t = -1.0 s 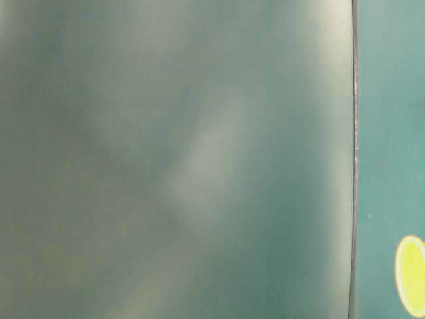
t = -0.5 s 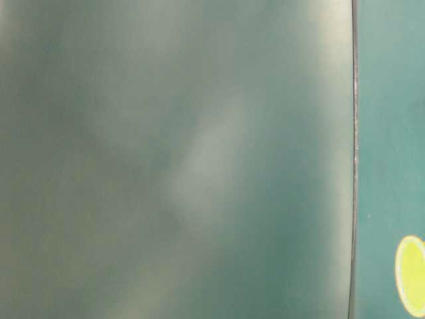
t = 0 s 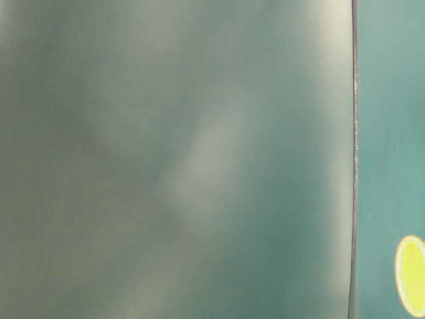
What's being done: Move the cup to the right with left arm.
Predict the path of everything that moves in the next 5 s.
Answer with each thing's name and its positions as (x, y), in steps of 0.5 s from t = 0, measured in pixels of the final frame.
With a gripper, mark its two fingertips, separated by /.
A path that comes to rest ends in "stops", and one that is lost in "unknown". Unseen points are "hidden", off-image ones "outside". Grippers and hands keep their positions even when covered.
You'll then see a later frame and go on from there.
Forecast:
yellow cup: (420, 276) (420, 276) (420, 276) (420, 276) (420, 276) (419, 271) (414, 262) (395, 228) (373, 158) (357, 51) hidden
black robot gripper: outside outside outside (403, 302)/(424, 317) (419, 286)/(424, 310) (424, 268)/(424, 290) (419, 257)/(424, 272) (398, 223)/(418, 228) (375, 157)/(398, 154) (360, 52)/(379, 37) outside

